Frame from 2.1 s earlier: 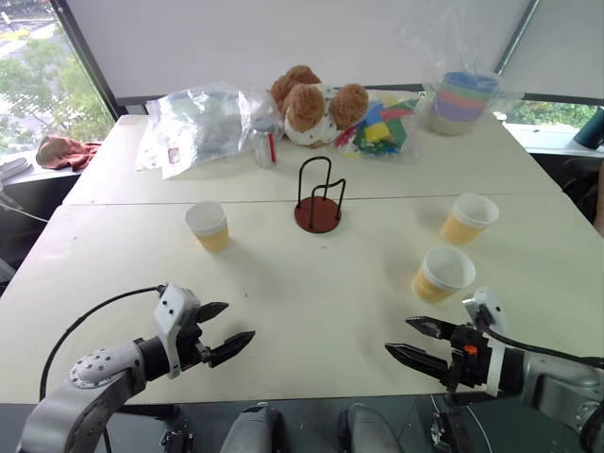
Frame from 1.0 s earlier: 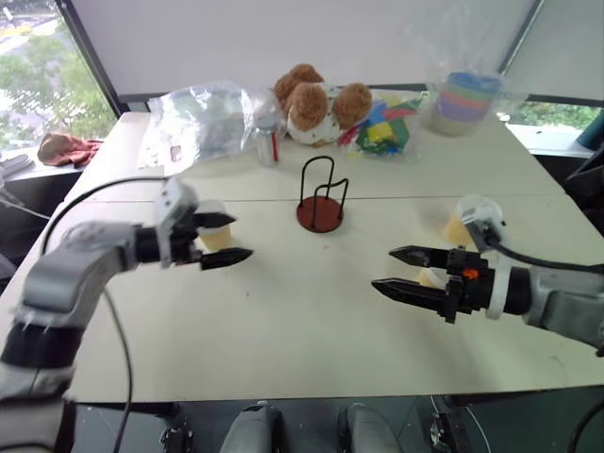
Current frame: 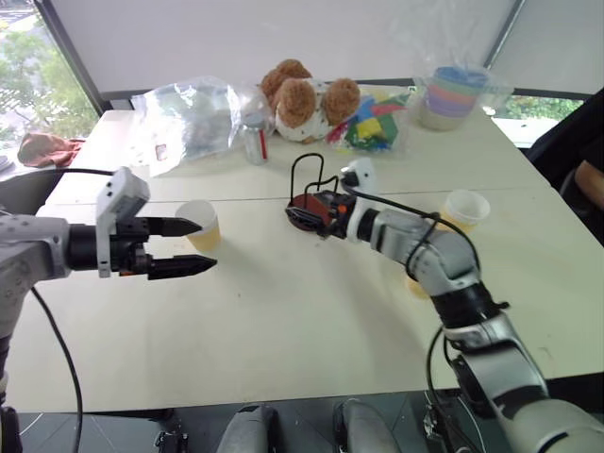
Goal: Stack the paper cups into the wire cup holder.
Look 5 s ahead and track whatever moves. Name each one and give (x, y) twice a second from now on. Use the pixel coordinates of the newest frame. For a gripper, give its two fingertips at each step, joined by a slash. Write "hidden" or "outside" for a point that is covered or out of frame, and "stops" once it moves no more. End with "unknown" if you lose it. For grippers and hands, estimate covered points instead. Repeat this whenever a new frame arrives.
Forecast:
wire cup holder with brown base: (316, 198) (316, 206) (316, 224) (317, 265) (323, 270) stops
yellow and white paper cup: (441, 274) (441, 274) (441, 274) (441, 274) (441, 274) (441, 274) (442, 274) (428, 223) (386, 199) (339, 224) (321, 267)
left gripper: (202, 227)/(217, 261) (201, 227)/(218, 259) (208, 228)/(225, 261) (217, 232)/(232, 266) (231, 237)/(243, 272) (254, 248)/(257, 290) (261, 253)/(261, 298) (254, 250)/(256, 294) (250, 250)/(253, 295) (249, 253)/(254, 297) (253, 252)/(259, 296)
right gripper: (300, 196)/(285, 210) (298, 203)/(292, 211) (301, 221)/(303, 227) (305, 261)/(303, 274) (328, 266)/(319, 308) (403, 270)/(389, 308) (442, 273)/(433, 297) (435, 228)/(429, 241) (399, 201)/(393, 215) (355, 215)/(354, 233) (353, 215)/(365, 243)

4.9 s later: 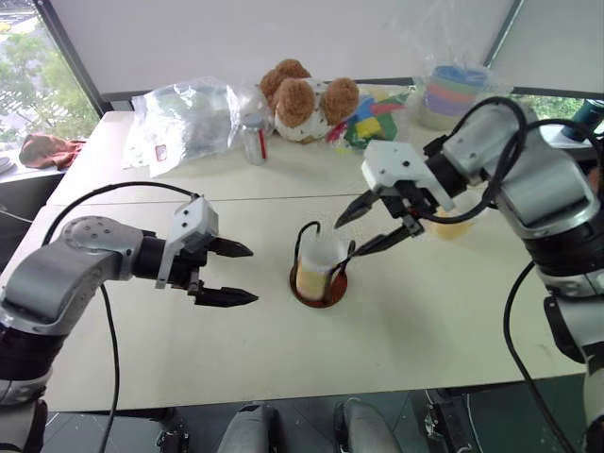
yellow and white paper cup: (464, 217) (464, 217) (461, 215) (464, 208) (418, 143) (364, 189) (340, 221) (329, 245) (326, 260) stops
left gripper: (253, 254)/(259, 298) (254, 243)/(260, 286) (259, 233)/(261, 279) (258, 233)/(261, 279) (252, 237)/(255, 282) (250, 238)/(253, 282) (252, 238)/(255, 282) (255, 236)/(260, 280) (238, 220)/(242, 262) (207, 192)/(211, 234) (201, 187)/(201, 228)
right gripper: (334, 227)/(350, 255) (428, 165)/(426, 195) (459, 196)/(452, 221) (466, 206)/(458, 219) (435, 143)/(421, 163) (388, 187)/(374, 210) (361, 216)/(351, 237) (338, 230)/(348, 254) (342, 216)/(353, 255) (363, 199)/(354, 235) (380, 191)/(362, 224)

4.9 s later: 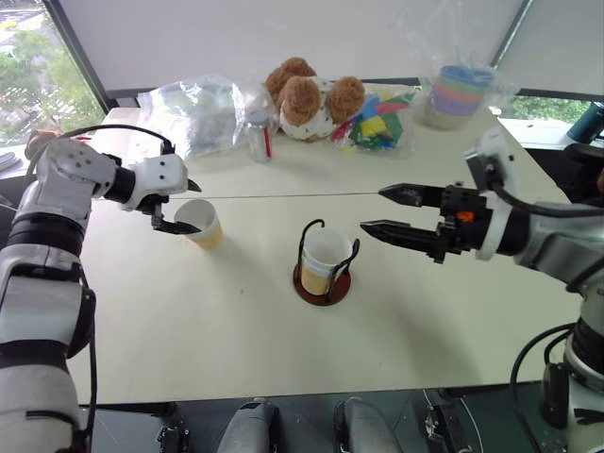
yellow and white paper cup: (199, 224) (203, 222) (205, 222) (205, 222) (225, 201) (275, 150) (323, 143) (331, 201) (328, 228) (328, 254) (326, 254)
left gripper: (201, 191)/(201, 231) (203, 171)/(202, 213) (207, 182)/(203, 223) (211, 206)/(204, 245) (228, 198)/(223, 232) (272, 150)/(275, 176) (315, 141)/(322, 164) (322, 195)/(326, 218) (325, 214)/(321, 238) (326, 211)/(305, 246) (252, 225)/(255, 252)
right gripper: (377, 192)/(360, 225) (391, 189)/(372, 220) (400, 190)/(380, 220) (401, 197)/(384, 233) (395, 217)/(382, 261) (404, 220)/(389, 264) (424, 218)/(404, 261) (428, 226)/(407, 269) (425, 226)/(403, 267) (429, 237)/(407, 274) (459, 253)/(432, 277)

